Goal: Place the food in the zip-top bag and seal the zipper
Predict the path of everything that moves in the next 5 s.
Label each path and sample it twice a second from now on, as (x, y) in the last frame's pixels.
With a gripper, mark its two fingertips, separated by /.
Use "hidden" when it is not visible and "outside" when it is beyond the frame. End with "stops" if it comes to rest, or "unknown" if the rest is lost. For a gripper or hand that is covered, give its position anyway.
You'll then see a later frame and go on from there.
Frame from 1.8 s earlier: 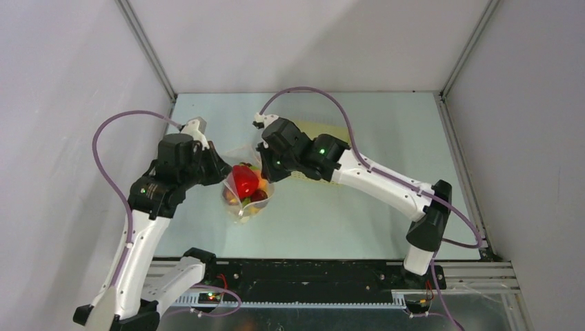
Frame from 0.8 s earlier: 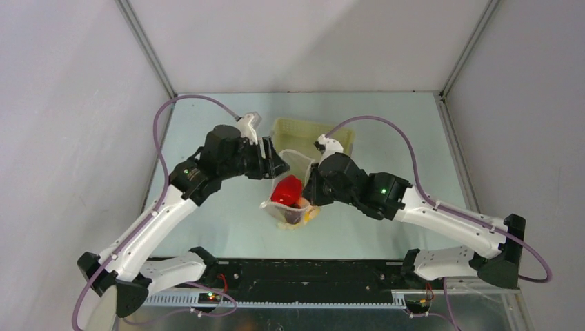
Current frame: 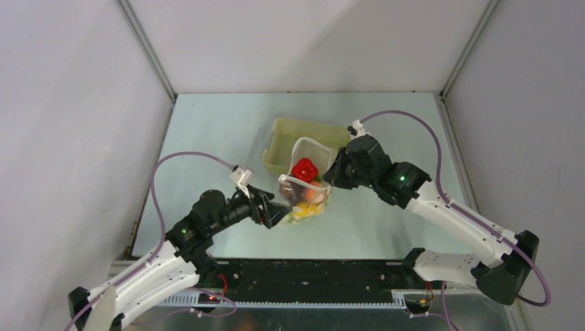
clear dotted zip-top bag of food: (306, 182) (306, 183) (306, 184) (306, 184) (306, 184) (306, 186) (306, 191) (303, 200) stops
left gripper: (291, 208)/(285, 214) (283, 195)/(292, 210) (278, 187)/(294, 207) (279, 188)/(292, 207) (283, 191)/(292, 205) (287, 194)/(288, 199) (286, 196)/(285, 200) (287, 197)/(286, 200) (287, 196)/(286, 200) (284, 196)/(284, 199) (282, 196)/(281, 199)
right gripper: (324, 177)/(326, 181) (321, 176)/(324, 180) (319, 176)/(322, 179) (318, 176)/(321, 179) (318, 176)/(321, 179) (318, 176)/(321, 179) (318, 180)/(332, 192) (299, 180)/(310, 199) (282, 183)/(290, 197) (276, 186)/(284, 195) (275, 186)/(283, 193)

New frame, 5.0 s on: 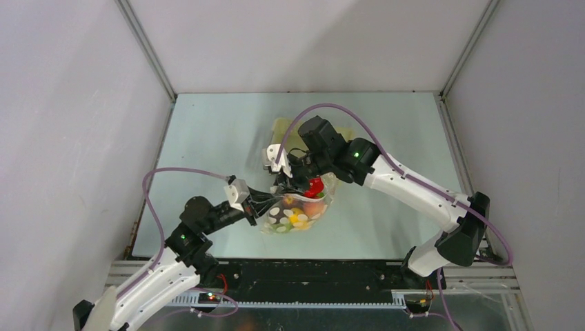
right gripper: (275, 187)/(282, 193) (274, 187)/(281, 192) (274, 187)/(280, 191) (275, 190)/(280, 194) (278, 193)/(282, 197) (276, 194)/(281, 198) (277, 195)/(281, 200) (278, 196)/(282, 202) (275, 198)/(279, 203) stops

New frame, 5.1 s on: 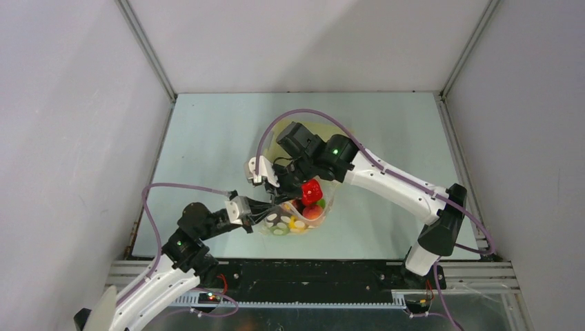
left gripper: (277, 204)/(276, 208) (276, 201)/(275, 205) (278, 200)/(277, 204) (277, 199)/(276, 204) (276, 198)/(278, 210) (276, 192)/(284, 211) (274, 186)/(286, 212) (284, 188)/(290, 208) (284, 192)/(289, 205) stops
right gripper: (271, 199)/(276, 203) (276, 198)/(280, 201) (277, 198)/(281, 201) (282, 196)/(285, 200) (283, 196)/(287, 199) (281, 193)/(285, 197) (284, 197)/(288, 201) (284, 196)/(288, 200) (282, 194)/(286, 198) (283, 192)/(287, 196) (285, 194)/(292, 198)

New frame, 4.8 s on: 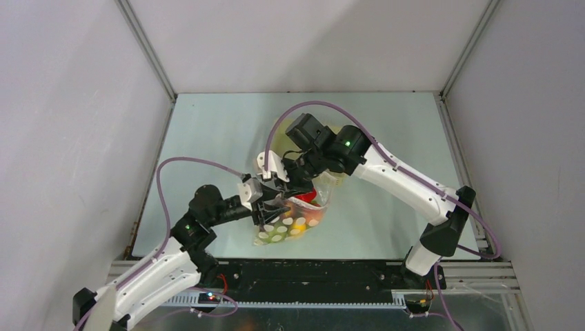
clear dotted zip-top bag of food: (293, 211) (290, 214) (288, 217) (291, 219) (292, 220) (292, 220) (292, 220) (291, 221) stops
left gripper: (281, 192)/(288, 208) (283, 198)/(285, 207) (284, 203)/(284, 206) (285, 206)/(284, 210) (287, 210)/(286, 214) (287, 210)/(286, 214) (286, 209)/(285, 213) stops
right gripper: (283, 193)/(287, 197) (288, 197)/(303, 200) (291, 199)/(312, 203) (281, 194)/(296, 205) (272, 192)/(279, 206) (271, 200)/(277, 206) (272, 203)/(276, 207) (276, 203)/(279, 206) (279, 202)/(283, 205) (287, 202)/(291, 205) (295, 200)/(298, 202)

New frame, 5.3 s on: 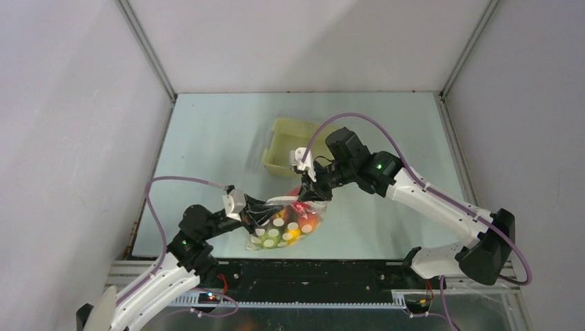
clear dotted zip-top bag of food: (287, 222) (289, 218) (289, 217) (294, 213) (302, 212) (305, 211) (304, 211) (311, 210) (309, 210) (304, 211) (305, 213)
left gripper: (283, 206)/(282, 209) (279, 204)/(279, 207) (276, 202)/(275, 206) (275, 201)/(274, 205) (278, 202)/(277, 206) (279, 193)/(280, 207) (278, 169)/(284, 208) (297, 182)/(301, 214) (298, 185)/(305, 210) (303, 190)/(304, 197) (304, 195)/(304, 200)
right gripper: (299, 198)/(303, 201) (304, 196)/(307, 198) (308, 194)/(312, 196) (315, 192)/(318, 195) (323, 191)/(326, 194) (324, 191)/(327, 193) (315, 192)/(319, 195) (311, 192)/(315, 195) stops

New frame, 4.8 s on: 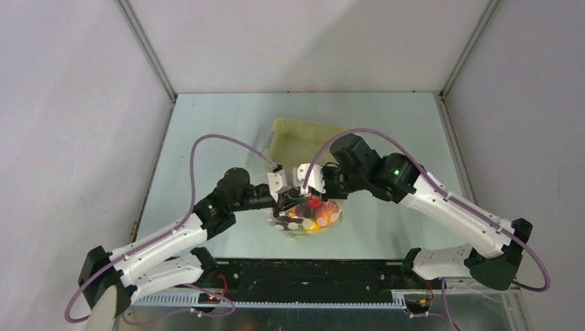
clear dotted zip-top bag of food: (306, 212) (302, 215) (302, 213) (299, 212) (300, 211) (300, 207) (294, 207) (264, 191) (230, 187) (212, 140) (228, 115)
left gripper: (306, 194)/(306, 198) (301, 198)/(300, 202) (298, 198)/(297, 202) (296, 198)/(295, 202) (294, 198)/(293, 202) (291, 197)/(290, 201) (290, 193)/(289, 197) (256, 179)/(254, 184) (222, 177)/(221, 183) (208, 116)/(210, 122) (212, 92)/(214, 98)
right gripper: (308, 192)/(312, 195) (307, 192)/(311, 195) (313, 188)/(316, 190) (320, 181)/(323, 183) (323, 179)/(327, 182) (326, 179)/(329, 182) (343, 168)/(339, 185) (377, 153)/(353, 175) (387, 156)/(358, 175) (383, 160)/(355, 178) (384, 159)/(355, 177)

